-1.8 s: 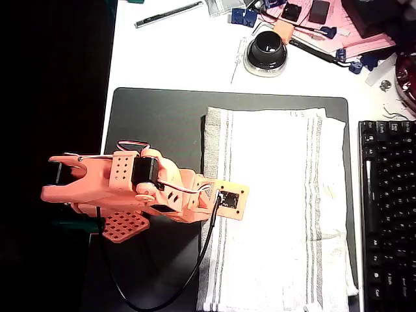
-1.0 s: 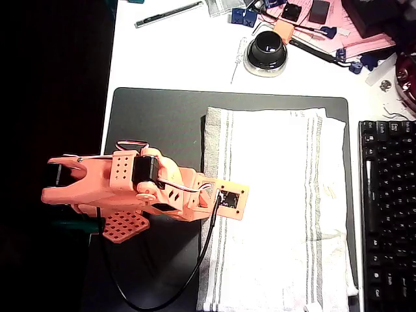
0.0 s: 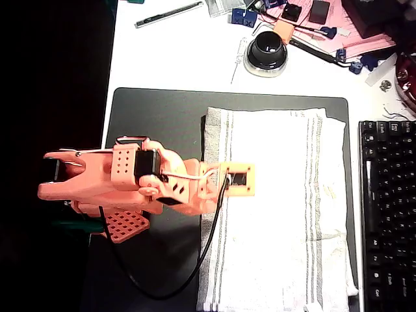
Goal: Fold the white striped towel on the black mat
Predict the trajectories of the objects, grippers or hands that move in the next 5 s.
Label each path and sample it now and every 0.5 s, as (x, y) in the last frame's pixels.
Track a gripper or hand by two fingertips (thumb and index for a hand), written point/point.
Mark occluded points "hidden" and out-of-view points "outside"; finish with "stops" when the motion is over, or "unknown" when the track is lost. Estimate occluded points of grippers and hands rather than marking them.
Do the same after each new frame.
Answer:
orange robot gripper: (222, 202)/(222, 198) (235, 159)/(235, 152) (249, 115)/(249, 106) (260, 113)/(261, 94) (266, 123)/(268, 101) (269, 125)/(271, 108) (268, 117)/(268, 111) (277, 110)/(277, 102) (272, 115)/(270, 99) (260, 128)/(261, 104) (258, 131)/(258, 117)
operator's hand: outside outside (20, 304)/(30, 276) (52, 301)/(69, 264) (69, 303)/(85, 267) (69, 302)/(85, 267) (60, 307)/(77, 272) outside (33, 307)/(46, 276) (49, 308)/(63, 276) (57, 310)/(71, 280)

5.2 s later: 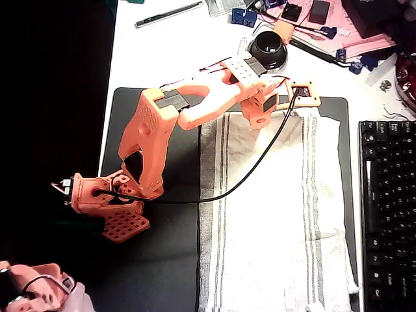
white striped towel: (272, 213) (275, 228) (277, 244) (276, 259) (275, 266) stops
orange robot gripper: (258, 129)/(257, 123) (267, 173)/(267, 168) (276, 218)/(277, 213) (281, 265)/(283, 261) (261, 300)/(264, 297) (256, 304)/(264, 293) (253, 253)/(257, 238) (233, 214)/(233, 202) (229, 209)/(229, 204) (222, 210)/(223, 205) (216, 210)/(216, 206)

